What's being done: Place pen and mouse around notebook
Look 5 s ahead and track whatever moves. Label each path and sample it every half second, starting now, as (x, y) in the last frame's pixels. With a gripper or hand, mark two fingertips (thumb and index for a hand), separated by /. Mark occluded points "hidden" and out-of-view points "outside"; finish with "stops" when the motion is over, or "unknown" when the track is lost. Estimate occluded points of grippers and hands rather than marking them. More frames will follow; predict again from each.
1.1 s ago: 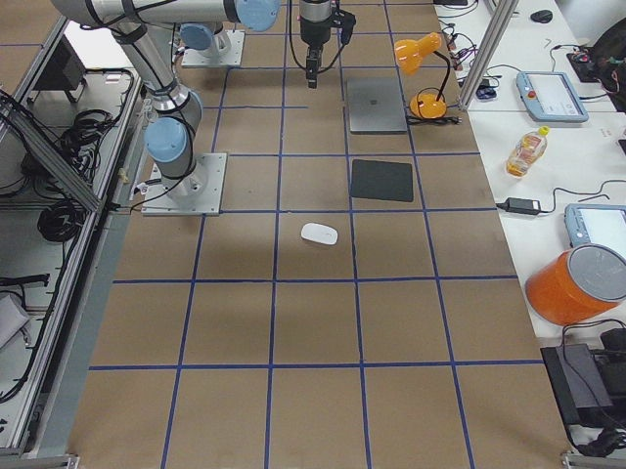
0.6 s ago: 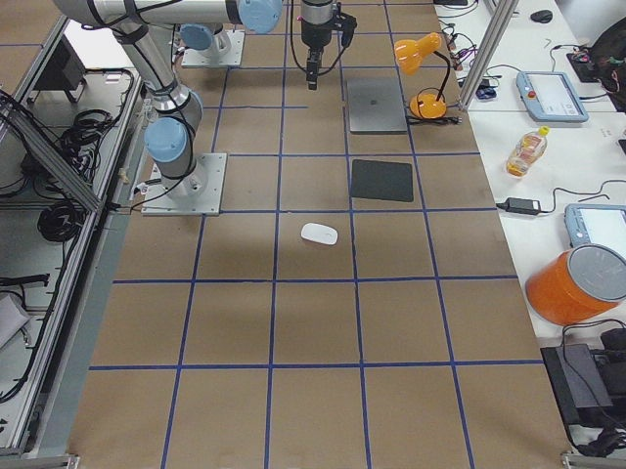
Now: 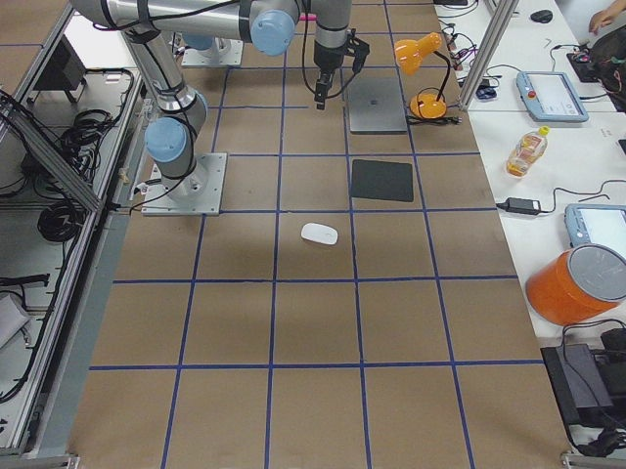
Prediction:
pink pen: (311, 18) (311, 18) (311, 18) (311, 18) (311, 18) (311, 18) (311, 18) (312, 22) (313, 28) (315, 43) (318, 68)
right gripper: (320, 109)/(320, 104) (323, 152)/(324, 146) (325, 195)/(329, 187) (324, 221)/(329, 213) (318, 229)/(324, 220) (312, 237)/(318, 226) (310, 241)/(319, 228) stops
left gripper: outside outside outside outside outside (308, 21)/(308, 16) (309, 21)/(309, 16) (311, 25)/(310, 21) (313, 30)/(311, 26) (316, 44)/(313, 41) (320, 67)/(315, 66)
human hand: (596, 33)/(589, 31) (590, 36)/(583, 33) (584, 39)/(578, 35) stops

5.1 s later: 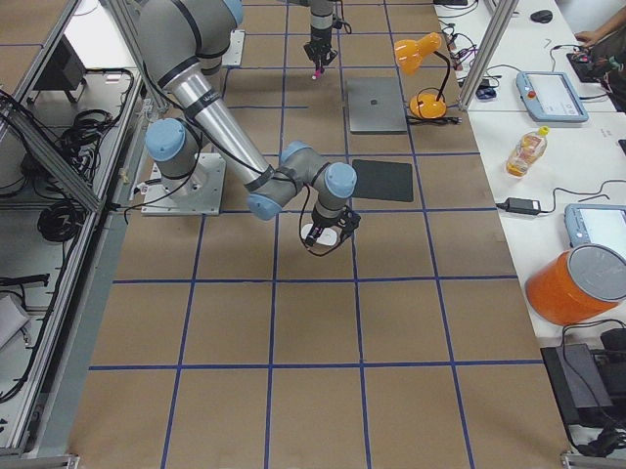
white computer mouse: (319, 234) (322, 233) (325, 232) (336, 222) (354, 203) (366, 191) (379, 179) (386, 175) stops
pink pen: (318, 71) (317, 84) (317, 97) (316, 104) (316, 106) hidden hidden hidden hidden hidden hidden
right gripper: (309, 243)/(318, 229) (312, 241)/(320, 227) (315, 239)/(323, 226) (327, 229)/(333, 216) (347, 211)/(351, 198) (362, 198)/(364, 186) (377, 186)/(377, 174) (386, 180)/(385, 169) (386, 179)/(385, 167) (363, 150)/(363, 141) (341, 121)/(341, 114)
left gripper: (321, 70)/(316, 69) (321, 83)/(316, 82) (321, 95)/(315, 95) (328, 100)/(315, 98) (337, 97)/(314, 93) outside outside outside outside outside outside

